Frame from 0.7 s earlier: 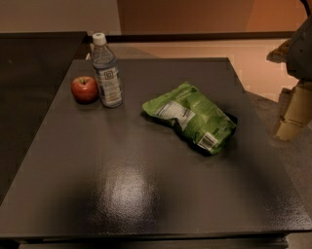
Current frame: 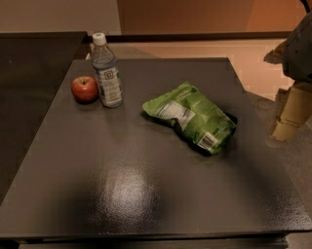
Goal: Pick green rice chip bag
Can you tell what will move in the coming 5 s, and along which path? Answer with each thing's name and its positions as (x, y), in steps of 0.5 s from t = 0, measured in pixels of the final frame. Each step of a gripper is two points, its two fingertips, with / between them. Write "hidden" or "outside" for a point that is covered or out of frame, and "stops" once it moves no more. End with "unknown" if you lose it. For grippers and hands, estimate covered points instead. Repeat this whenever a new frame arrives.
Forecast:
green rice chip bag: (192, 118) (192, 118) (192, 118) (192, 118) (192, 118) (192, 118) (191, 118) (188, 120) (186, 114) (186, 101) (188, 82)
robot gripper: (273, 145)/(265, 59) (249, 145)/(254, 68) (225, 145)/(243, 76) (205, 145)/(224, 84) (193, 148)/(212, 89) (184, 151)/(203, 94) (184, 150)/(198, 104) (186, 143)/(195, 119) (190, 133)/(196, 119) (194, 118)/(199, 107) (200, 99)/(204, 88)

